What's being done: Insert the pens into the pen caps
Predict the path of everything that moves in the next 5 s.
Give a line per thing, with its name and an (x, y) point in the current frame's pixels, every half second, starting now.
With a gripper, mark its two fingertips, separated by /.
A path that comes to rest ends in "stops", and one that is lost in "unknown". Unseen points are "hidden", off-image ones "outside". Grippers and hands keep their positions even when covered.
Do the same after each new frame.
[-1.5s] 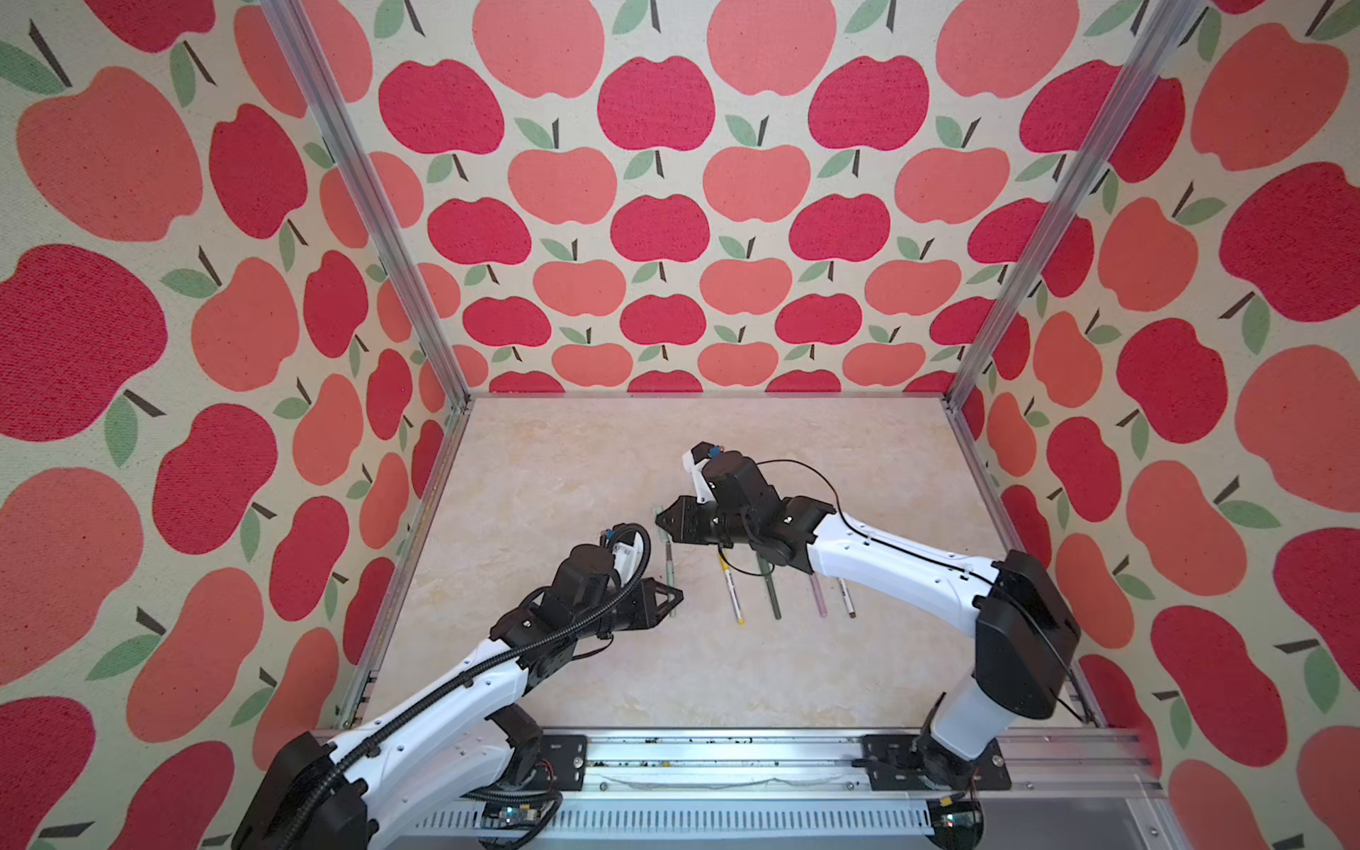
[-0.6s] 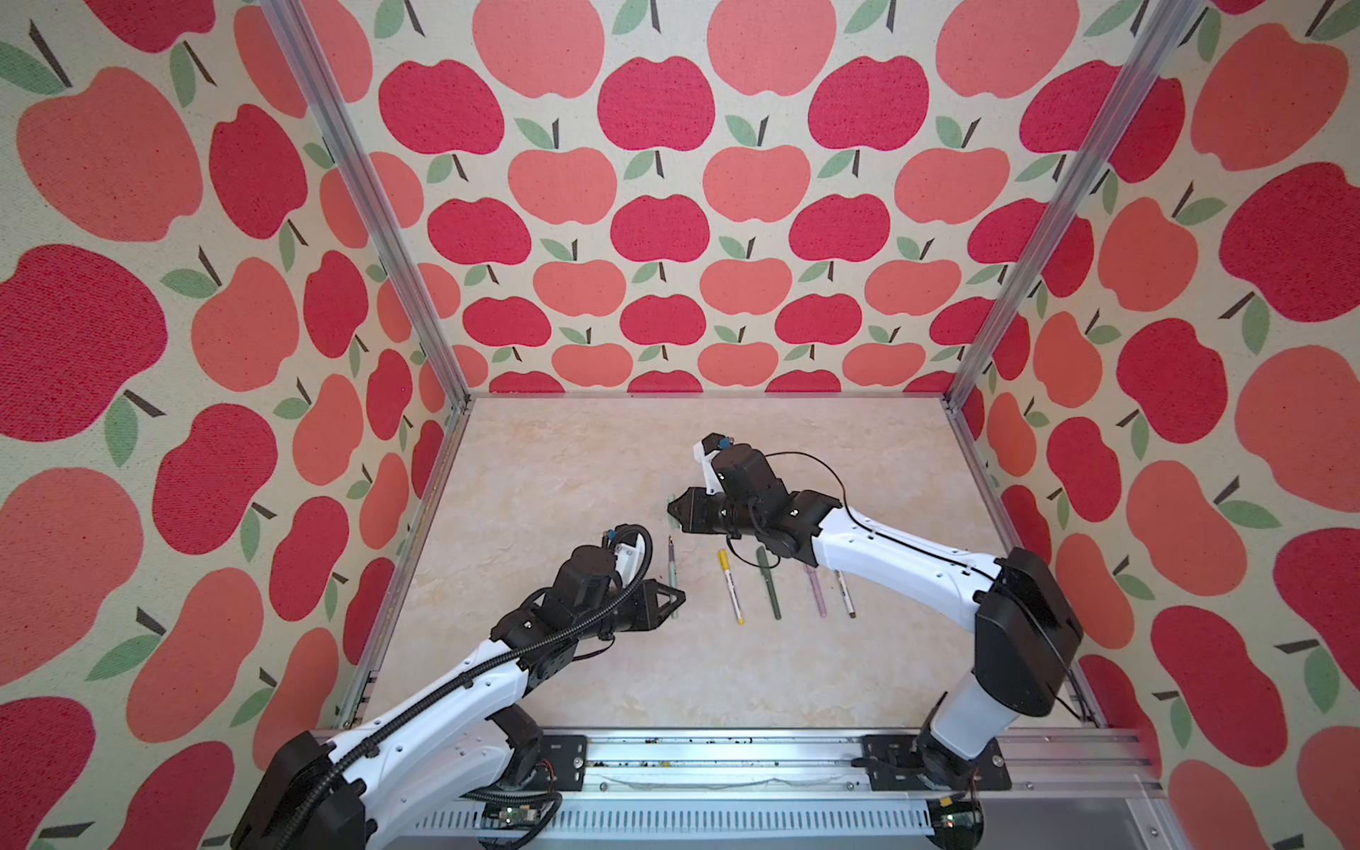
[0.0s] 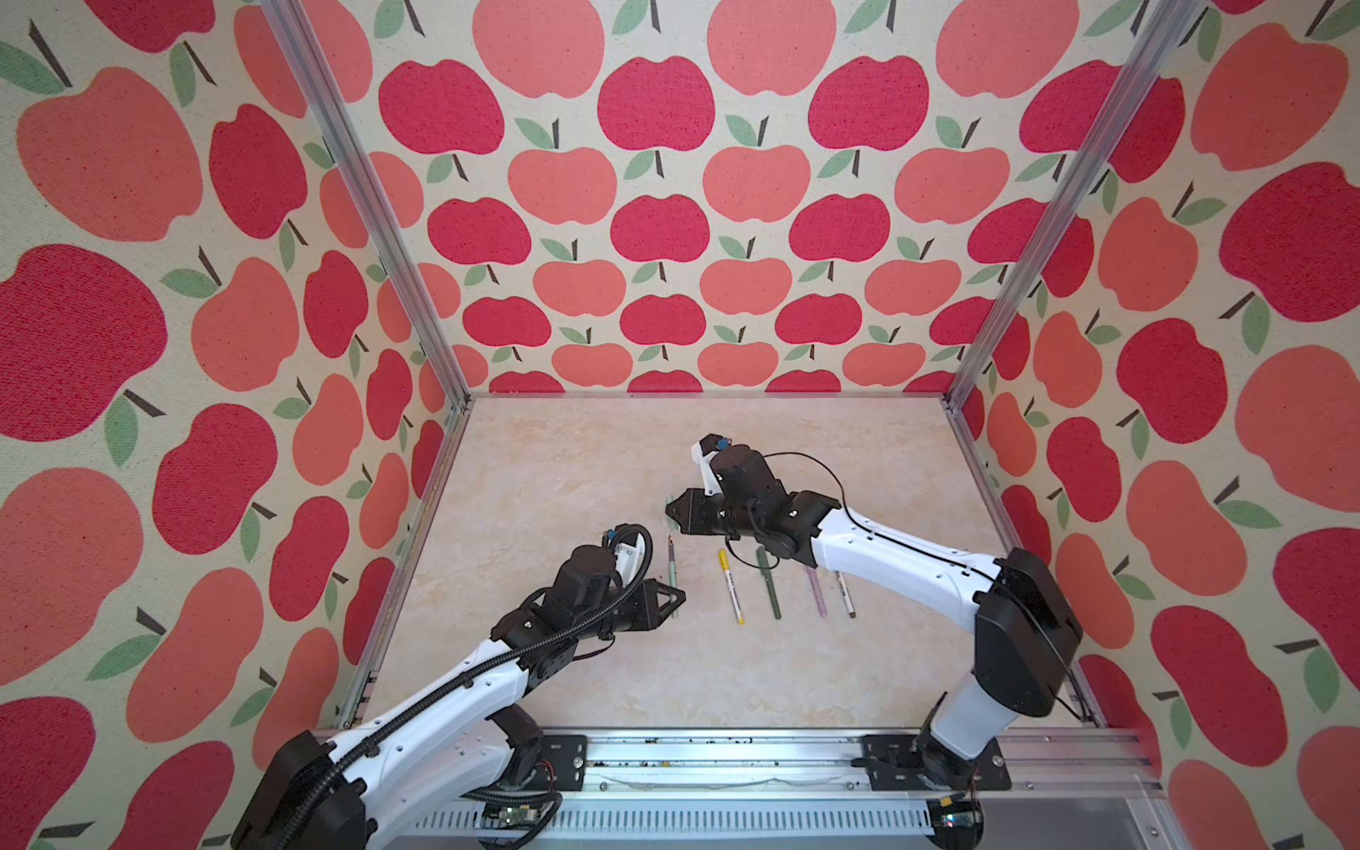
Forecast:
light green pen cap: (669, 516) (669, 520) (669, 523) (669, 527) (668, 530) (667, 531) (667, 531) (667, 535) (666, 543) (663, 546) (659, 529)
robot's right gripper: (668, 509)/(672, 509) (662, 514)/(667, 514) (661, 514)/(666, 514) (664, 521)/(668, 521) (664, 523)/(669, 523) (663, 522)/(668, 523) (662, 523)/(667, 524) (663, 524)/(667, 524) (662, 540)/(666, 539) (661, 542)/(666, 542) (661, 543)/(681, 539)

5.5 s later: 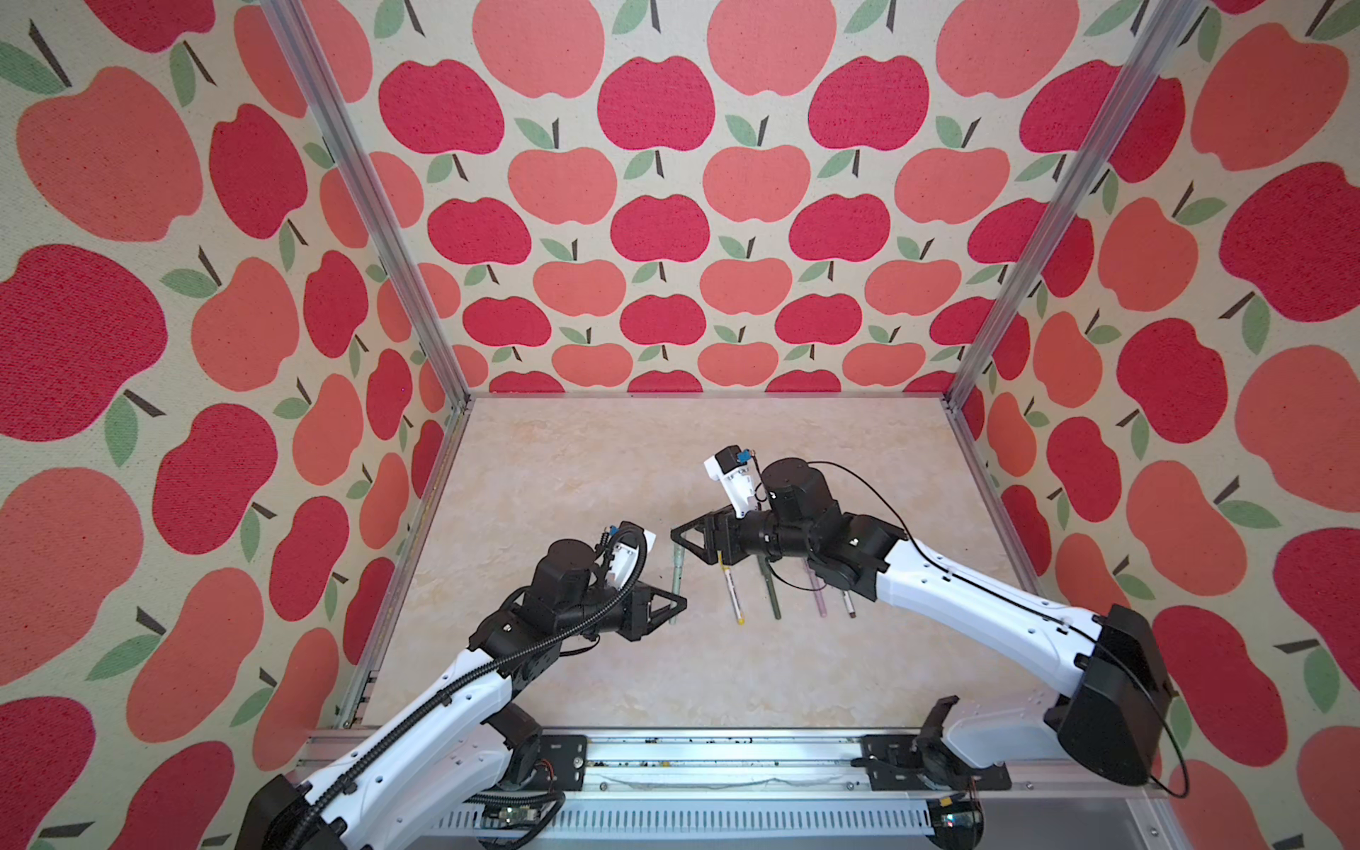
light green pen: (678, 574) (681, 567) (685, 561) (688, 555) (680, 545) (672, 535) (667, 531) stops
light green pen cap: (682, 544) (684, 538) (686, 531) (688, 525) (681, 515) (674, 506) (669, 501) (650, 491) stops
robot's left gripper: (681, 602)/(685, 603) (690, 603)/(693, 605) (693, 597)/(697, 599) (693, 578)/(697, 580) (682, 562)/(686, 564) (674, 556)/(678, 558) stops
robot's right gripper: (673, 535)/(694, 526) (669, 543)/(677, 539) (671, 538)/(675, 536) (670, 522)/(673, 521) (659, 511)/(663, 509) (653, 506)/(656, 505) (649, 501)/(652, 500) (648, 525)/(655, 522) (653, 536)/(658, 534) stops

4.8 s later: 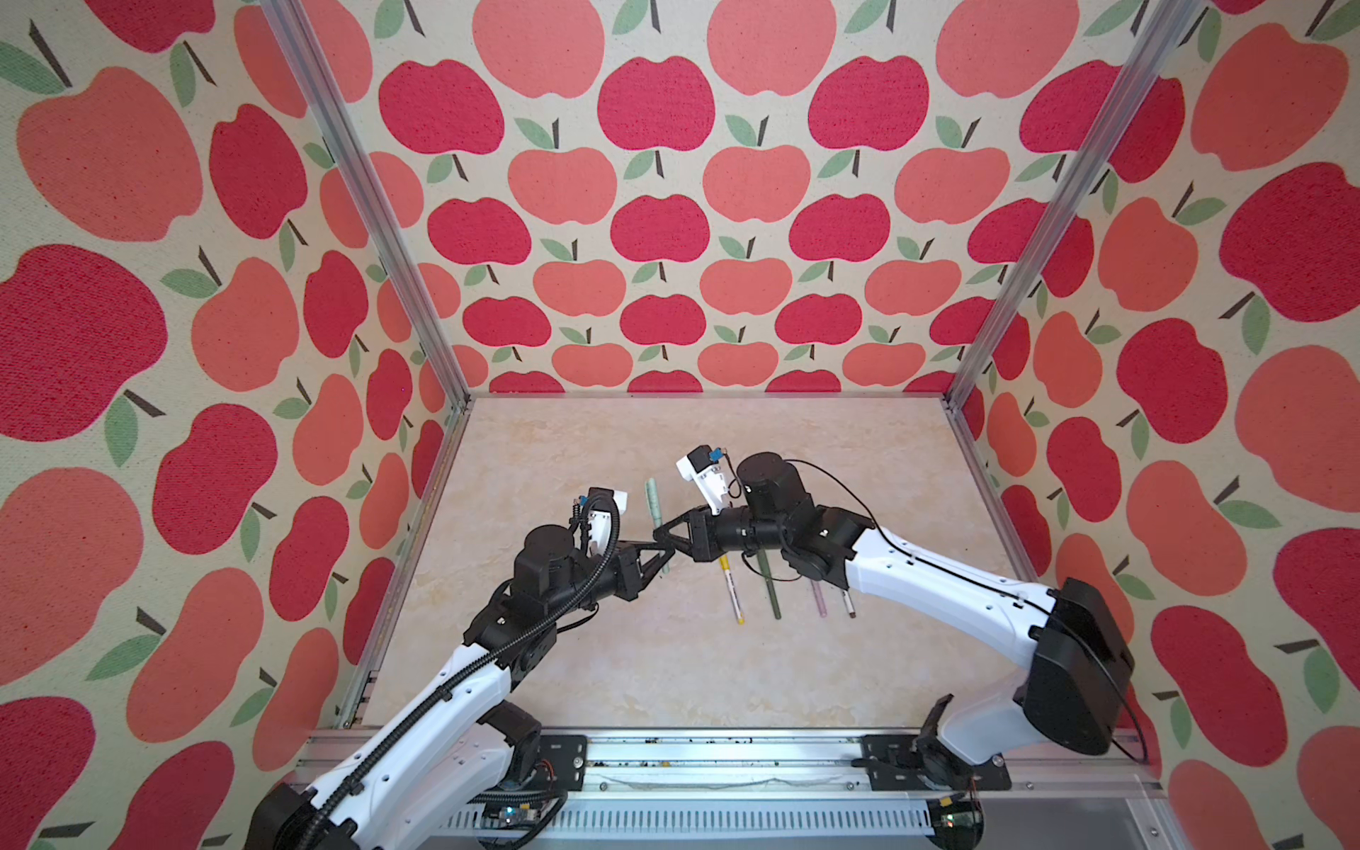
light green pen: (659, 529) (657, 527) (674, 531) (680, 558) (686, 584) (693, 597) stops
light green pen cap: (652, 497) (652, 495) (669, 501) (676, 529) (682, 556) (688, 569) stops
robot's left gripper: (669, 548)/(673, 549) (663, 553)/(672, 556) (642, 568)/(662, 575) (598, 562)/(627, 559) (586, 567)/(620, 560) (587, 567)/(621, 559) (588, 566)/(622, 557) (582, 562)/(621, 553) (512, 502)/(564, 484) (464, 564)/(504, 525) (478, 530)/(528, 511)
robot's right gripper: (655, 534)/(658, 533) (654, 533)/(658, 531) (669, 534)/(673, 534) (665, 581)/(669, 580) (678, 595)/(682, 595) (689, 598)/(694, 598) (690, 599)/(698, 600) (692, 593)/(710, 593) (790, 455)/(814, 456) (917, 516)/(946, 523) (903, 513)/(932, 518)

